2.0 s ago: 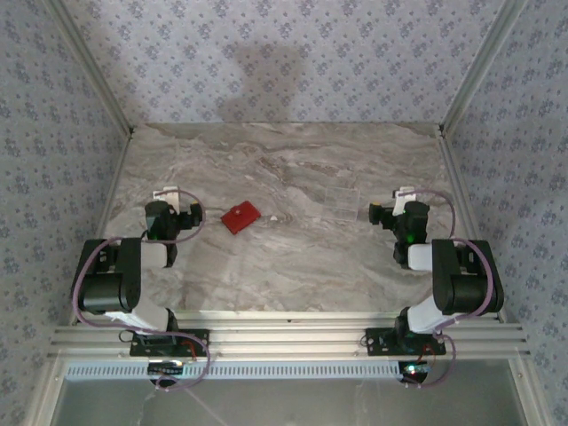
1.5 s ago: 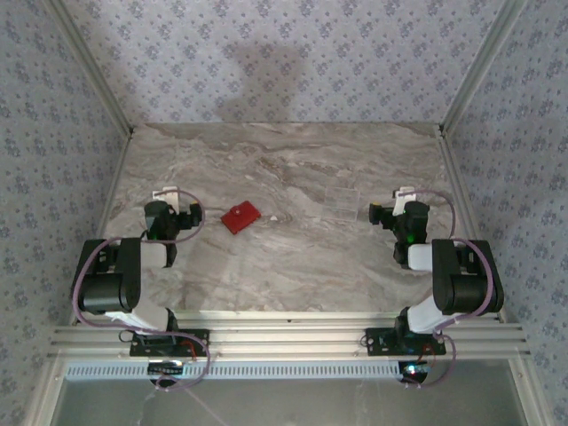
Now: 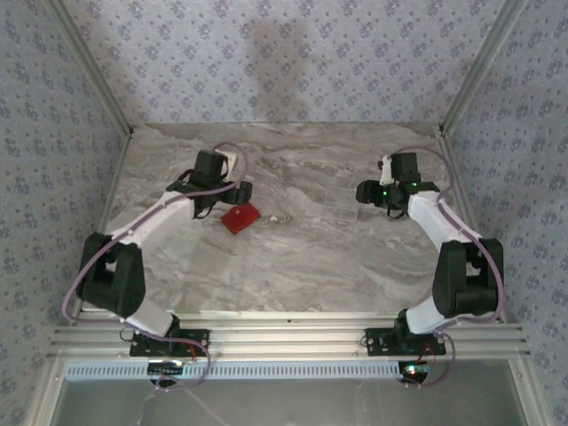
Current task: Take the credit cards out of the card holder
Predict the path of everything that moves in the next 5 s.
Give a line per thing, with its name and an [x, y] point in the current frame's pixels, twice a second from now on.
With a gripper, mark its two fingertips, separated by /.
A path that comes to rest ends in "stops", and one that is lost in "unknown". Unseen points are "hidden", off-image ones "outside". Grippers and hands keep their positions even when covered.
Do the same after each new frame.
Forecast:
red card holder: [240, 217] [240, 217] [240, 217] [240, 217] [239, 234] [245, 248] [255, 252] stops
clear acrylic tray: [341, 204] [341, 204] [341, 204] [337, 204] [325, 203] [296, 203] stops
robot's left gripper: [216, 183]/[245, 189] [227, 200]/[253, 200] [229, 196]/[254, 196] [228, 209]/[251, 211] [230, 226]/[251, 227] [233, 245]/[257, 242] [242, 254]/[267, 248] [243, 255]/[268, 249] [239, 252]/[263, 248] [232, 248]/[254, 244] [239, 256]/[255, 251]
robot's right gripper: [360, 194]/[378, 198] [356, 201]/[365, 203] [353, 208]/[360, 209] [352, 208]/[355, 209] [338, 205]/[341, 205] [313, 204]/[315, 204] [310, 203]/[314, 203] [306, 204]/[313, 204] [305, 202]/[315, 203] [295, 219]/[308, 220] [272, 245]/[281, 247]

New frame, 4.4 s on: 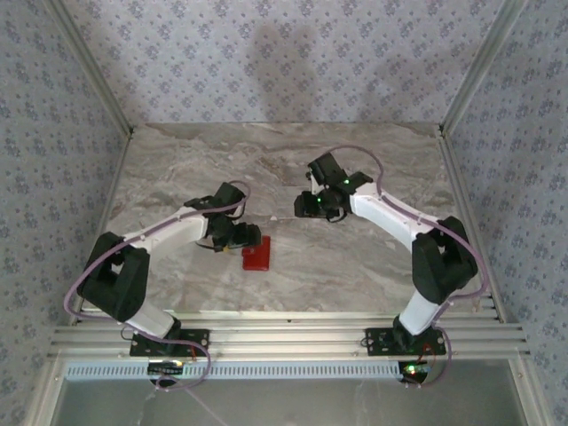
red card holder: [257, 253] [256, 253] [255, 253] [254, 252] [254, 252] [256, 250] [261, 248] [277, 239] [295, 242] [302, 247] [304, 249]
robot's left gripper: [233, 247]/[256, 243] [238, 255]/[255, 250] [240, 256]/[253, 251] [242, 255]/[253, 251] [244, 255]/[253, 250] [248, 254]/[254, 249] [253, 251]/[260, 247] [248, 234]/[260, 233] [275, 239]/[283, 250] [287, 243]/[291, 259] [290, 242]/[293, 258]
robot's right gripper: [299, 212]/[312, 213] [273, 242]/[284, 244] [267, 249]/[276, 252] [262, 251]/[271, 254] [258, 249]/[266, 253] [259, 248]/[267, 252] [263, 249]/[268, 252] [275, 240]/[278, 242] [299, 243]/[301, 244] [301, 251]/[303, 252] [302, 253]/[305, 252]

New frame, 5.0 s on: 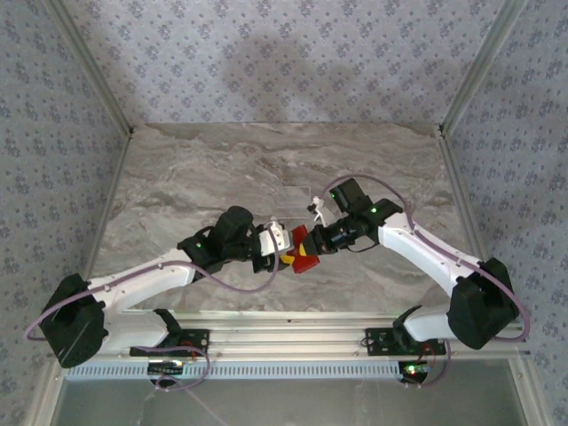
red card holder: [304, 249] [303, 250] [303, 249] [302, 247] [307, 240] [314, 231] [317, 225] [315, 224] [312, 223] [310, 226] [308, 229]
robot's left gripper: [290, 242]/[293, 258] [292, 246]/[294, 260] [294, 245]/[296, 257] [294, 247]/[295, 254] [294, 244]/[295, 248] [282, 232]/[289, 249] [270, 211]/[288, 224] [291, 220]/[304, 230] [289, 213]/[296, 219] [292, 217]/[296, 222] [294, 223]/[294, 224]
robot's right gripper: [302, 252]/[305, 252] [300, 254]/[303, 254] [301, 253]/[304, 253] [301, 251]/[304, 251] [308, 241]/[311, 242] [315, 233]/[318, 233] [318, 228]/[320, 227] [314, 225]/[316, 225] stops

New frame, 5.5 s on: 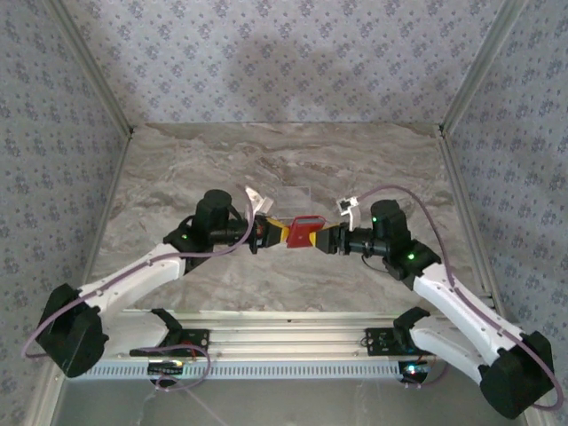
red card holder: [305, 232] [298, 246] [291, 259] [282, 264] [282, 264] [282, 264] [284, 264] [293, 260] [289, 262] [290, 257] [291, 257]
robot's left gripper: [288, 230]/[288, 231] [285, 252]/[286, 252] [270, 258]/[271, 258] [250, 270]/[251, 270] [251, 269]/[252, 269] [251, 269]/[252, 269] [250, 269]/[254, 269] [241, 253]/[255, 253] [239, 250]/[254, 248] [260, 244]/[275, 244] [266, 241]/[280, 240]
robot's right gripper: [310, 236]/[318, 233] [305, 249]/[315, 250] [301, 251]/[312, 253] [306, 256]/[316, 258] [305, 259]/[311, 261] [302, 258]/[306, 259] [305, 256]/[306, 256] [312, 247]/[313, 248] [298, 250]/[298, 250] [313, 251]/[313, 251] [315, 248]/[321, 250]

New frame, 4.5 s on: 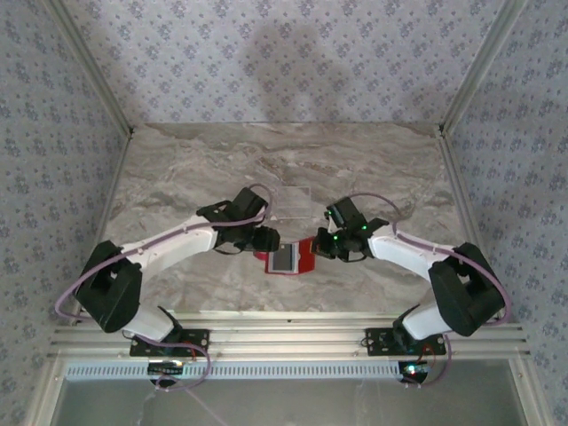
robot's left gripper: [260, 244]/[275, 244] [266, 241]/[280, 240] [276, 235]/[287, 234] [273, 241]/[281, 240] [269, 256]/[274, 255] [269, 252]/[275, 250] [273, 248]/[281, 247] [274, 251]/[281, 250] [270, 255]/[276, 254] stops
robot's right gripper: [313, 251]/[313, 251] [315, 248]/[321, 250] [320, 253]/[331, 254] [303, 239]/[314, 240] [302, 253]/[309, 255] [304, 252]/[311, 253] [298, 249]/[306, 251] [296, 252]/[302, 254] [294, 251]/[299, 253] stops

